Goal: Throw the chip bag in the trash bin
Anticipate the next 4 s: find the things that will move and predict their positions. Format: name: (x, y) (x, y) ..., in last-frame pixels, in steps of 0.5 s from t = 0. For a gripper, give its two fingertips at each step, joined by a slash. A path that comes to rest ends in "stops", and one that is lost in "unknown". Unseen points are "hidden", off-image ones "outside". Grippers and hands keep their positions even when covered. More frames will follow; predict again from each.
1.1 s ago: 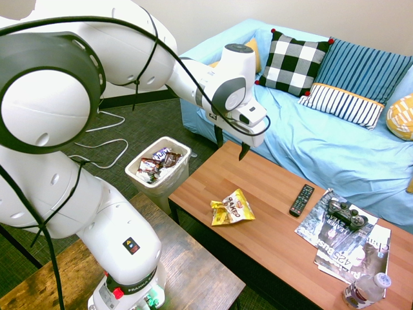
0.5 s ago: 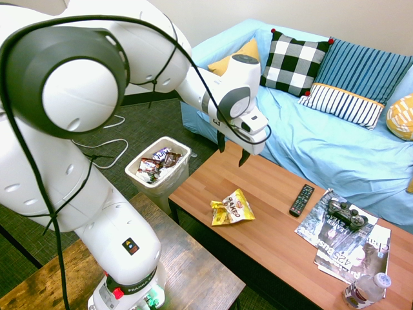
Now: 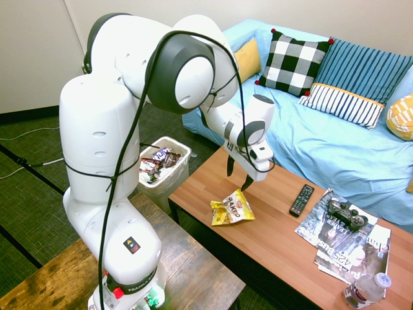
yellow chip bag: (232, 209) (232, 209) (232, 209) (232, 209) (232, 209) (229, 201) (213, 173) (184, 155) (169, 143)
gripper: (243, 188)/(231, 174) (242, 200)/(230, 187) (242, 210)/(231, 197) (241, 209)/(230, 196) (240, 206)/(232, 198) (240, 199)/(237, 196) (221, 164)/(221, 163) (189, 148)/(189, 148) (174, 134)/(174, 134)

